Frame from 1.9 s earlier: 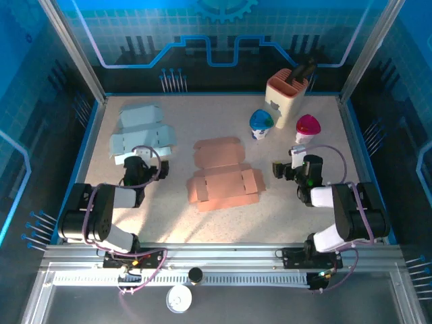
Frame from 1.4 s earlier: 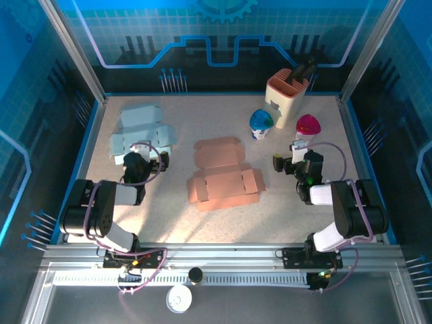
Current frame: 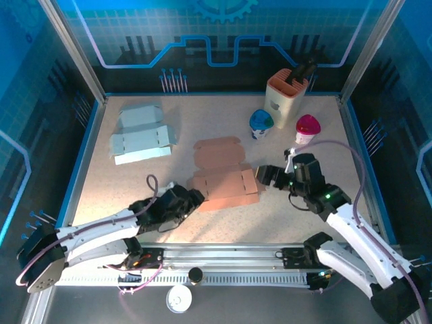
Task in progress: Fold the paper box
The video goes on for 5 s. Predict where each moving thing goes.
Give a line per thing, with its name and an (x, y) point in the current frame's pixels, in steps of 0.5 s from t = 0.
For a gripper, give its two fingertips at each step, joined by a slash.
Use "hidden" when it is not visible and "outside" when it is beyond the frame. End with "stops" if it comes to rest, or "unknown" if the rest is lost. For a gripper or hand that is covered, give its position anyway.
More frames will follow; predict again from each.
salmon pink paper box: (225, 176) (225, 176) (225, 176) (225, 176) (225, 176) (223, 173) (222, 171) (221, 169) (220, 168) (220, 166) (227, 160)
robot's left gripper: (189, 210)/(201, 198) (194, 214)/(201, 202) (199, 203)/(202, 193) (200, 202)/(203, 193) (202, 200)/(203, 194) (202, 194)/(202, 194) (201, 188)/(201, 187) (200, 187)/(200, 187) (200, 187)/(200, 187) (200, 187)/(200, 187) (194, 185)/(201, 168)
robot's right gripper: (260, 171)/(277, 175) (250, 184)/(261, 190) (249, 185)/(259, 191) (248, 183)/(257, 190) (248, 182)/(256, 189) (244, 188)/(251, 195) (226, 192)/(233, 200) (221, 189)/(223, 195) (223, 188)/(224, 192) (225, 187)/(226, 188) (227, 167)/(227, 167)

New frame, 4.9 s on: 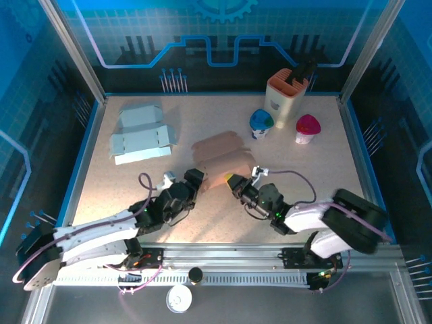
salmon pink paper box: (223, 161) (239, 159) (251, 161) (259, 167) (266, 174) (261, 179) (254, 182) stops
robot's left gripper: (196, 191)/(202, 174) (181, 170)/(192, 157) (175, 172)/(192, 163) (173, 172)/(190, 165) (189, 172)/(206, 174) (194, 176)/(210, 184) (194, 181)/(207, 186) (200, 184)/(213, 191) (209, 186)/(217, 191) (219, 182)/(226, 187) (226, 179)/(231, 186)
robot's right gripper: (227, 177)/(227, 177) (242, 138)/(242, 138) (248, 157)/(248, 157) (260, 155)/(260, 155) (264, 155)/(264, 155) (249, 155)/(249, 155) (242, 157)/(242, 157) (243, 160)/(243, 160) stops

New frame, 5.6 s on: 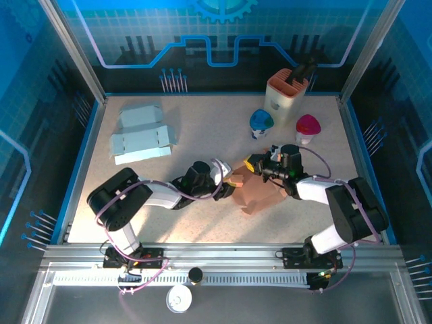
robot's left gripper: (229, 178)/(235, 186) (229, 178)/(236, 186) (229, 176)/(236, 183) (229, 174)/(237, 182) (229, 172)/(239, 181) (230, 171)/(241, 179) (231, 171)/(240, 176) (231, 168)/(243, 176) (232, 167)/(241, 172) (233, 166)/(238, 168) (231, 165)/(232, 166)

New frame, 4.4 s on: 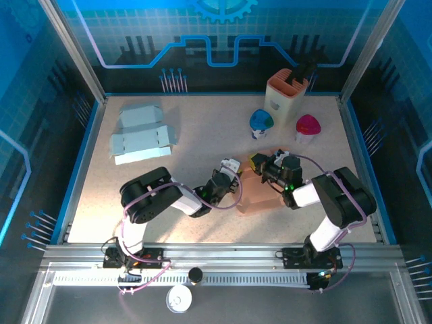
salmon pink paper box: (259, 182) (254, 182) (254, 180) (244, 173) (236, 170) (229, 167) (229, 165) (230, 164) (228, 161) (221, 156) (218, 149)
robot's left gripper: (233, 166)/(238, 169) (231, 165)/(233, 166) (233, 159)/(234, 160) (218, 154)/(219, 154) (206, 155)/(206, 155) (199, 150)/(200, 150) (201, 153)/(201, 153) (203, 152)/(204, 152) (203, 151)/(204, 151) (194, 145)/(195, 145) (201, 139)/(202, 139)
robot's right gripper: (249, 158)/(249, 158) (247, 159)/(247, 159) (248, 150)/(251, 162) (265, 139)/(272, 147) (264, 147)/(272, 155) (256, 151)/(262, 157) (248, 151)/(254, 157) (249, 146)/(253, 155) (250, 144)/(254, 155) (259, 143)/(265, 150) (256, 131)/(260, 133)

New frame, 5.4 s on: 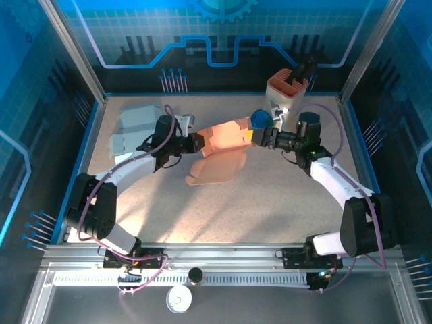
salmon pink paper box: (219, 151) (219, 152) (219, 154) (220, 154) (221, 155) (222, 155) (223, 155) (223, 156) (223, 157) (225, 161) (227, 163)
robot's right gripper: (247, 134)/(251, 134) (247, 138)/(252, 137) (247, 139)/(251, 138) (249, 139)/(254, 139) (253, 140)/(256, 140) (244, 146)/(247, 145) (246, 141)/(250, 140) (257, 134)/(263, 133) (247, 141)/(254, 140) (241, 144)/(247, 142) (242, 145)/(247, 143)

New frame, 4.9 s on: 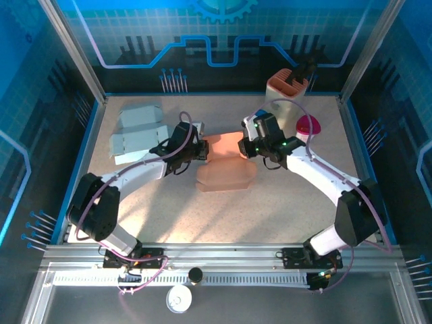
salmon pink paper box: (226, 163) (229, 165) (232, 166) (235, 163) (236, 164) (236, 163) (237, 164) (234, 173) (232, 176) (230, 179) (231, 180)
robot's left gripper: (206, 147)/(207, 147) (208, 149)/(208, 149) (210, 149)/(211, 149) (211, 148)/(212, 148) (211, 149)/(212, 149) (213, 149)/(213, 149) (214, 148)/(214, 149) (212, 156)/(213, 156) (213, 164)/(217, 164) (214, 164)/(215, 164) (210, 167)/(216, 167)
robot's right gripper: (242, 145)/(247, 143) (249, 144)/(249, 144) (248, 143)/(252, 142) (251, 138)/(252, 138) (251, 139)/(253, 139) (252, 137)/(259, 136) (254, 136)/(255, 136) (253, 148)/(253, 148) (251, 155)/(252, 155) stops

